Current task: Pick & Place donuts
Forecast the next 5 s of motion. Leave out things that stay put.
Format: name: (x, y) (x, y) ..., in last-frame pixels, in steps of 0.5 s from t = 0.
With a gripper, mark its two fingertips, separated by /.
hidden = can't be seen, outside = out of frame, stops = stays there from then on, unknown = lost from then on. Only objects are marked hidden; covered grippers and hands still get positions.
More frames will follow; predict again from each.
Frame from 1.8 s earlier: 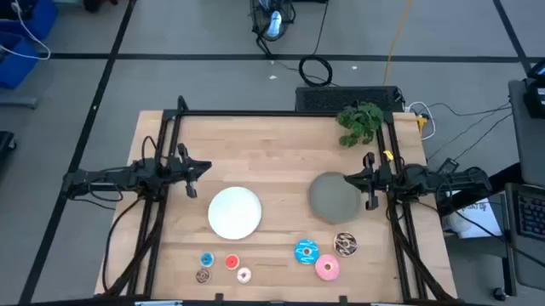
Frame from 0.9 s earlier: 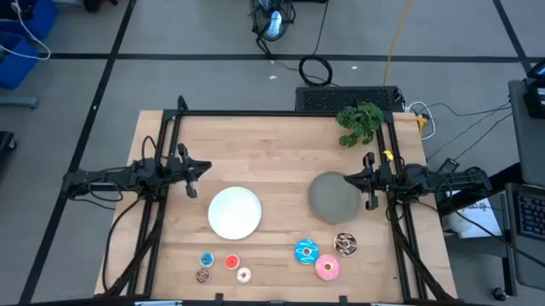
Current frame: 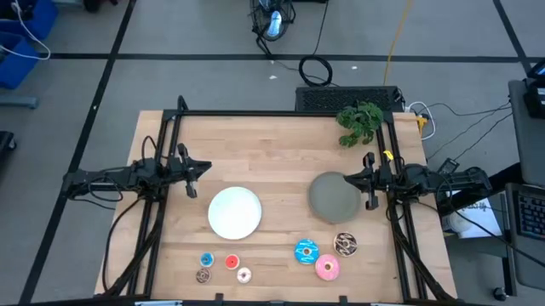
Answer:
robot's left gripper: (213, 162)/(213, 164) (213, 162)/(213, 164) (213, 162)/(213, 164) (213, 162)/(213, 164) (213, 162)/(213, 164) (213, 162)/(213, 164) (213, 162)/(213, 164) (213, 162)/(213, 164) (212, 167)/(212, 169) (215, 174)/(215, 176) (208, 209)/(208, 209)

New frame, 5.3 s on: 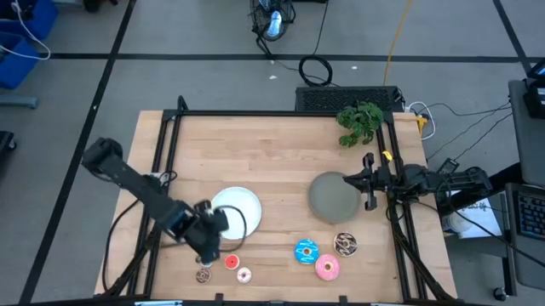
robot's left gripper: (222, 233)/(223, 235) (241, 254)/(240, 258) (241, 247)/(237, 266) (238, 249)/(235, 271) (238, 254)/(232, 275) (237, 252)/(231, 272) (235, 252)/(230, 271) (236, 253)/(232, 269) (239, 252)/(237, 264) (233, 236)/(232, 250) (213, 208)/(216, 220)

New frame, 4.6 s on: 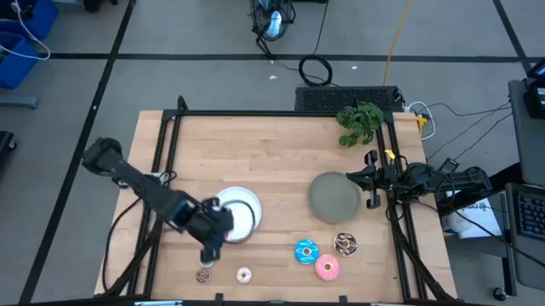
robot's left gripper: (228, 228)/(228, 241) (213, 206)/(216, 218) (219, 189)/(223, 201) (238, 189)/(240, 200) (232, 191)/(235, 202) (231, 200)/(233, 210) (232, 203)/(233, 213) (234, 200)/(234, 215) (233, 191)/(234, 211) (217, 207)/(217, 214) (206, 225)/(206, 225)

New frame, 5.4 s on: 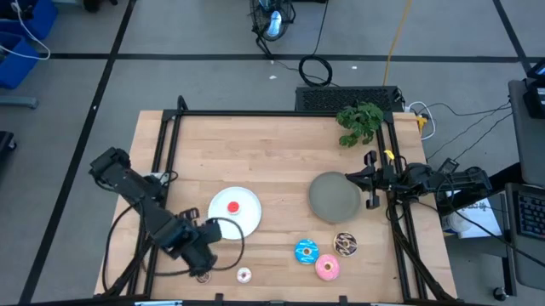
robot's left gripper: (203, 243)/(203, 243) (207, 256)/(208, 257) (209, 260)/(210, 264) (206, 249)/(214, 270) (205, 249)/(212, 271) (205, 247)/(211, 269) (205, 252)/(209, 266) (210, 253)/(211, 260) (212, 228)/(214, 233) (223, 208)/(225, 214) (225, 213)/(226, 219)

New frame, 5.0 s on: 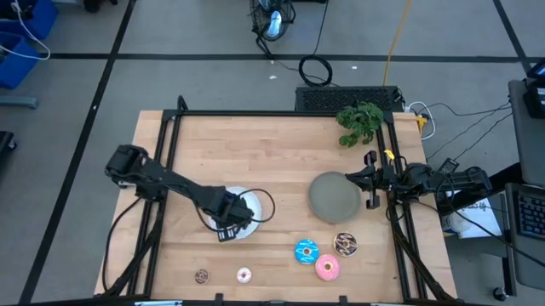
robot's left gripper: (225, 213)/(226, 219) (228, 220)/(228, 226) (225, 213)/(227, 229) (223, 210)/(224, 228) (212, 237)/(212, 245) (196, 262)/(196, 262) (199, 268)/(199, 269) (200, 263)/(201, 268) (204, 268)/(206, 288) stops

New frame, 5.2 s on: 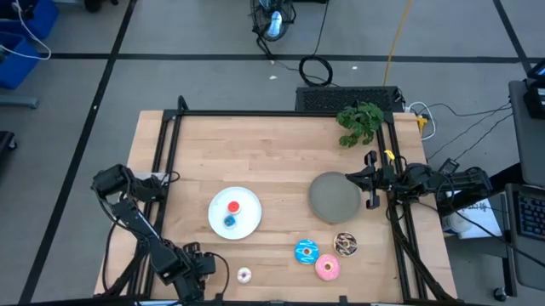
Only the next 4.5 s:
robot's left gripper: (204, 270)/(205, 285) (203, 269)/(204, 280) (212, 270)/(212, 277) (236, 239)/(236, 245) (239, 231)/(239, 237) (242, 224)/(242, 230) (250, 196)/(251, 201) (250, 202)/(250, 207) (250, 204)/(250, 212) (251, 197)/(250, 214)

